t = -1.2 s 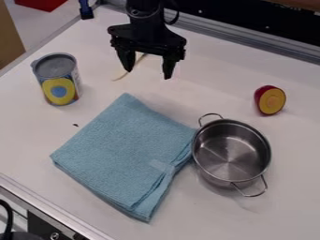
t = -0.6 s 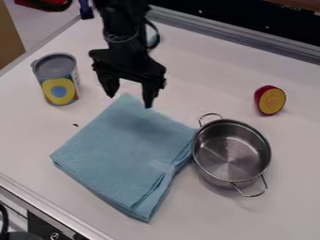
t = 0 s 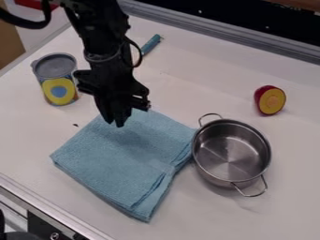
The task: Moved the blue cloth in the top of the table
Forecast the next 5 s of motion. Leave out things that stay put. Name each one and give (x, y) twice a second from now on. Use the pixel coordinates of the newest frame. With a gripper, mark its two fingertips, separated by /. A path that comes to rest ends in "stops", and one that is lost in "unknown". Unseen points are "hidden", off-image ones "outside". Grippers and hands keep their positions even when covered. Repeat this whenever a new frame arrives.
blue folded cloth: (126, 154) (126, 154) (125, 153) (127, 144) (133, 131) (139, 119) (151, 109) (163, 100) (174, 91) (184, 85) (194, 80)
black robot gripper: (110, 123)/(120, 126) (119, 138)/(125, 140) (122, 145)/(127, 146) (123, 136)/(128, 137) (127, 124)/(132, 125) (133, 112)/(138, 113) (145, 103)/(150, 104) (157, 94)/(162, 95) (170, 85)/(174, 85) (179, 80)/(184, 81) (188, 76)/(193, 76)

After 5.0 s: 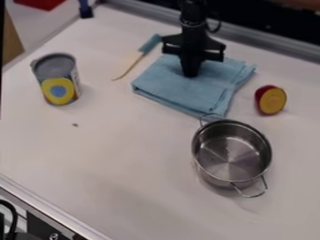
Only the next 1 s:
black robot gripper: (188, 76)/(193, 76) (181, 61)/(205, 62) (177, 52)/(213, 54)

